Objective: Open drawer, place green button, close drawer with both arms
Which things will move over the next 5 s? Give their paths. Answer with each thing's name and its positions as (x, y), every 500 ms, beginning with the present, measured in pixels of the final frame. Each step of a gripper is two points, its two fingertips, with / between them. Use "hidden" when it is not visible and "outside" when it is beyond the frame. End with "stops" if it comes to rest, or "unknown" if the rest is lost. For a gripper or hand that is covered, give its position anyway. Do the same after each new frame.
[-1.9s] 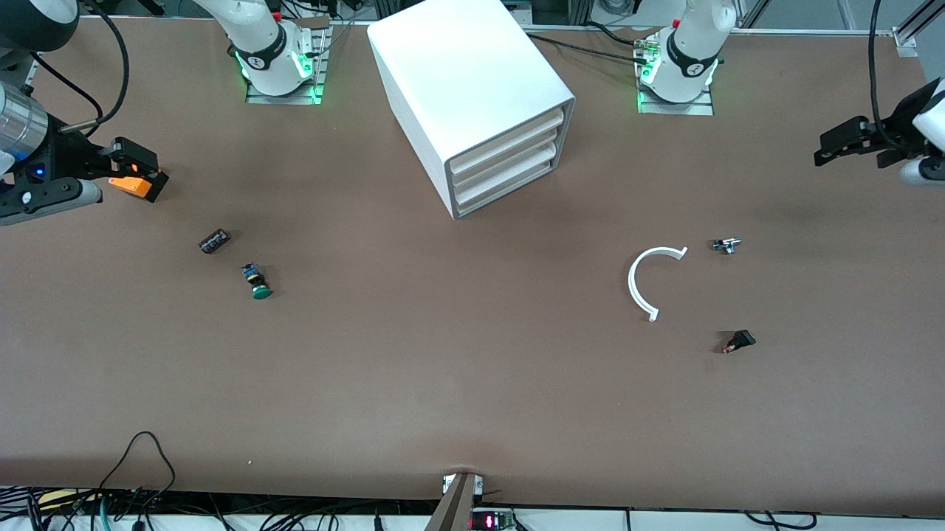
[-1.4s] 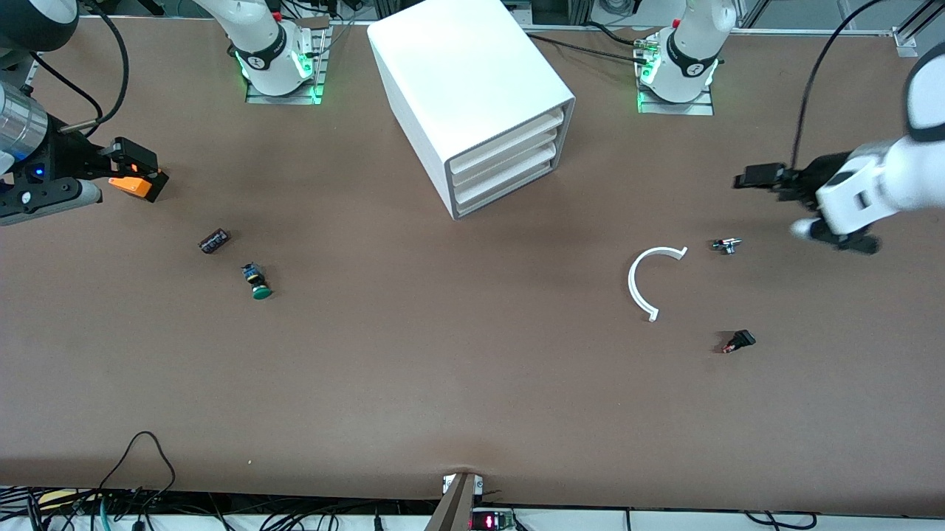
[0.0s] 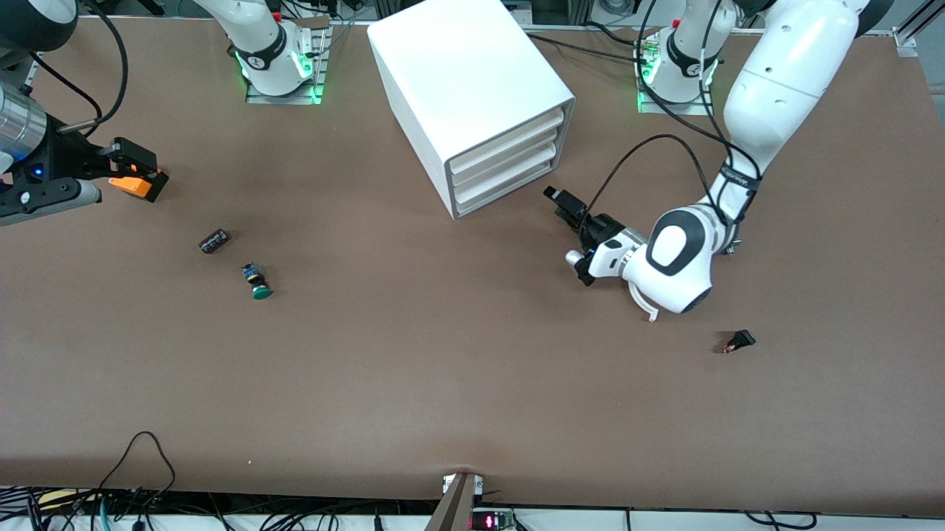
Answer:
white drawer: (486, 153) (486, 153) (486, 153) (486, 154) (490, 157) (493, 161) (500, 168) (507, 176) (511, 184) (516, 191) (521, 196)
robot's left gripper: (546, 190)/(556, 208) (517, 183)/(520, 202) (487, 168)/(489, 181) (476, 169)/(477, 175) (479, 175)/(479, 177) (486, 185)/(487, 187) (495, 195)/(496, 197) (501, 205)/(502, 206) (503, 211)/(503, 213) (507, 218)/(508, 219) (514, 225)/(515, 228)
robot's right gripper: (102, 197)/(158, 183) (102, 197)/(158, 183) (102, 197)/(158, 183) (102, 197)/(158, 183) (105, 215)/(161, 201) (146, 249)/(195, 233) (192, 274)/(234, 254) (219, 288)/(257, 270) (234, 280)/(268, 262) (245, 273)/(257, 267) (243, 274)/(256, 268)

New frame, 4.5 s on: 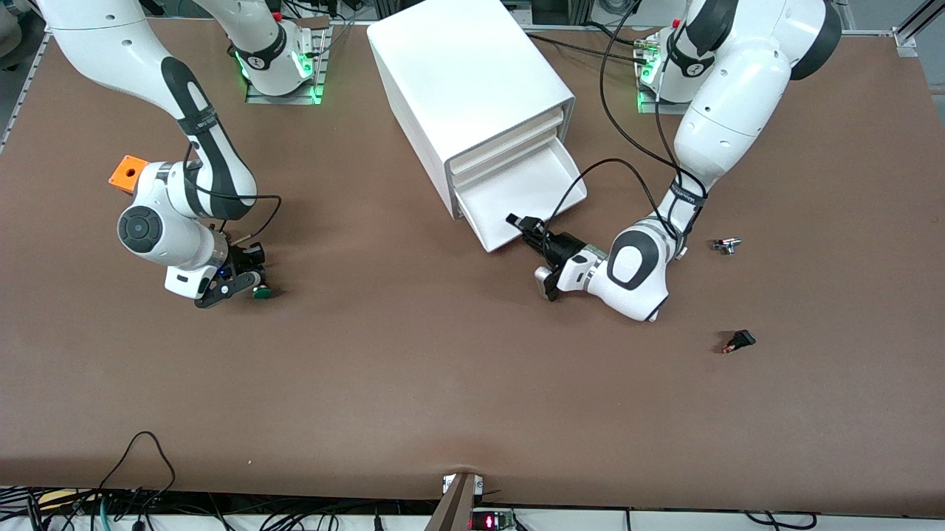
green push button: (257, 282) (255, 285) (263, 291) hidden (506, 208) (508, 210) (510, 212) (511, 212) (511, 212) (506, 205) (499, 196)
robot's left gripper: (507, 218)/(507, 219) (513, 225)/(514, 228) (543, 222)/(553, 232) (611, 239)/(626, 253) (663, 254)/(690, 276) (697, 277)/(733, 303) (711, 289)/(750, 320) (662, 286)/(708, 287) (597, 277)/(637, 262) (553, 271)/(587, 253) (523, 246)/(555, 226)
robot's right gripper: (245, 273)/(257, 267) (243, 274)/(256, 268) (275, 270)/(289, 265) (389, 231)/(405, 230) (489, 194)/(504, 195) (502, 193)/(517, 194) (504, 201)/(520, 202) (471, 206)/(514, 211) (319, 239)/(372, 239) (200, 236)/(255, 225) (133, 209)/(189, 192)

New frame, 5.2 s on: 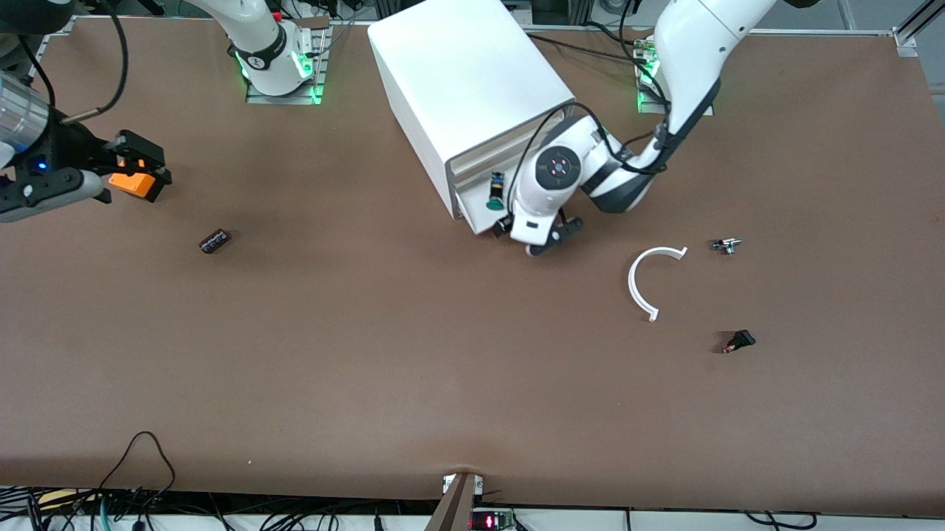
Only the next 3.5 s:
white drawer: (503, 173) (497, 165) (490, 157) stops
robot's left gripper: (503, 230)/(534, 211) (478, 201)/(509, 182) (486, 208)/(518, 190) (565, 254)/(606, 242) (661, 256)/(708, 251) (743, 214)/(798, 209) (793, 175)/(849, 171) (815, 163)/(873, 161)
robot's right gripper: (112, 198)/(168, 180) (99, 196)/(154, 177) (93, 198)/(150, 178) (83, 198)/(143, 178) stops

